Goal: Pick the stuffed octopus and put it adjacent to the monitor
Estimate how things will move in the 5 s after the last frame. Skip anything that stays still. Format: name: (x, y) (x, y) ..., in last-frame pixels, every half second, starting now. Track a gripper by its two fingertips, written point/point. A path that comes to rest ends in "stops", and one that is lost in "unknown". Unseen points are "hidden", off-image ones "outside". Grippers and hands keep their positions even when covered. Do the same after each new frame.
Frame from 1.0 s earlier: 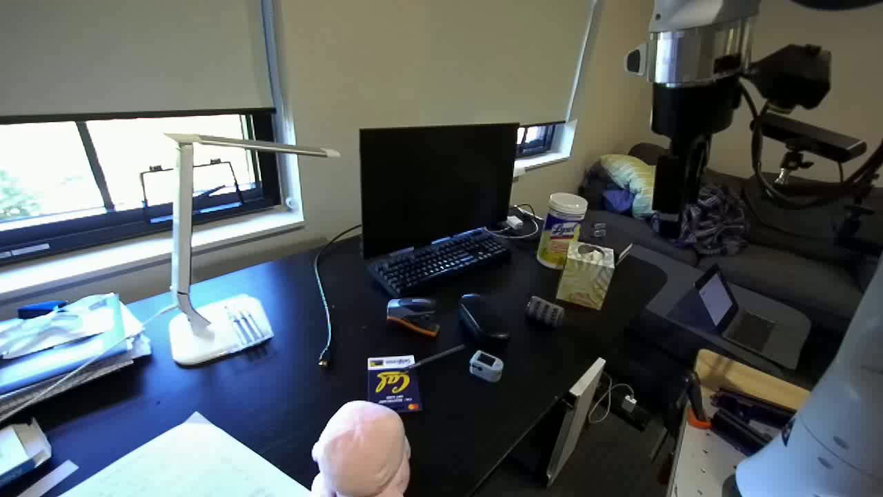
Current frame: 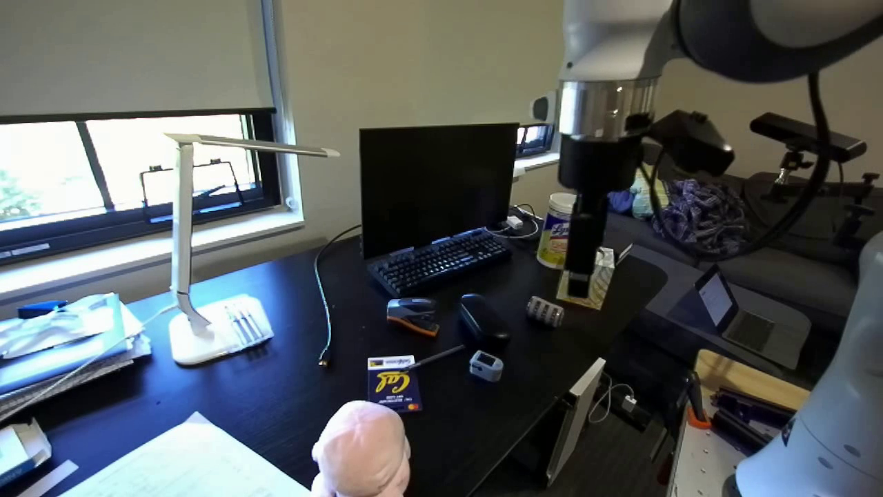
pink stuffed octopus: (362, 460) (362, 460) (362, 460) (362, 460) (362, 460) (365, 471) (368, 465) (401, 381) (492, 286) (529, 266) (514, 260)
gripper: (585, 257)/(575, 294) (483, 323)/(481, 379) (461, 342)/(455, 398) (403, 394)/(390, 453) (382, 409)/(366, 473) (376, 432)/(364, 479) (378, 432)/(374, 447) (404, 347)/(402, 350) (505, 254)/(503, 256) (534, 242)/(532, 243) (504, 232)/(502, 233)

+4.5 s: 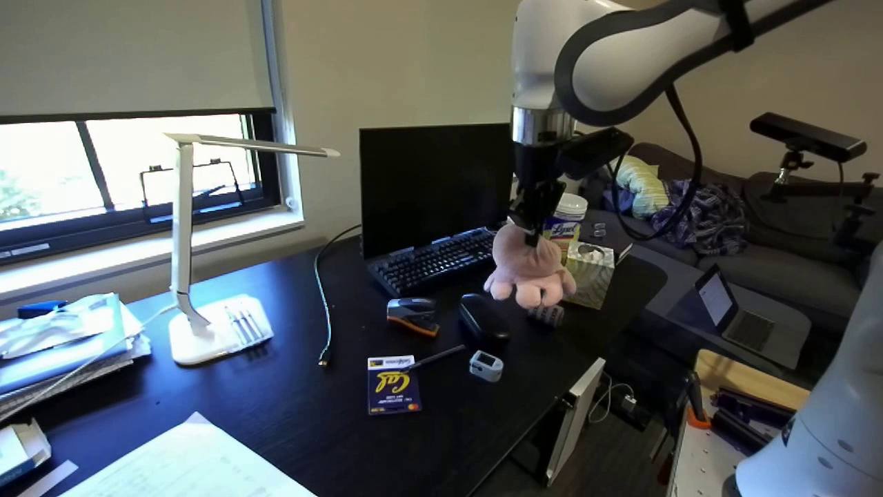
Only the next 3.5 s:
pink stuffed octopus: (530, 266) (515, 261) (500, 255) (496, 255) (496, 263) (493, 275) stops
gripper: (535, 242)/(533, 243) (506, 232)/(504, 233) (492, 231)/(490, 232) (496, 236)/(494, 237) (496, 248)/(494, 248) (492, 260)/(490, 260) (501, 257)/(490, 258) (516, 198)/(487, 199)

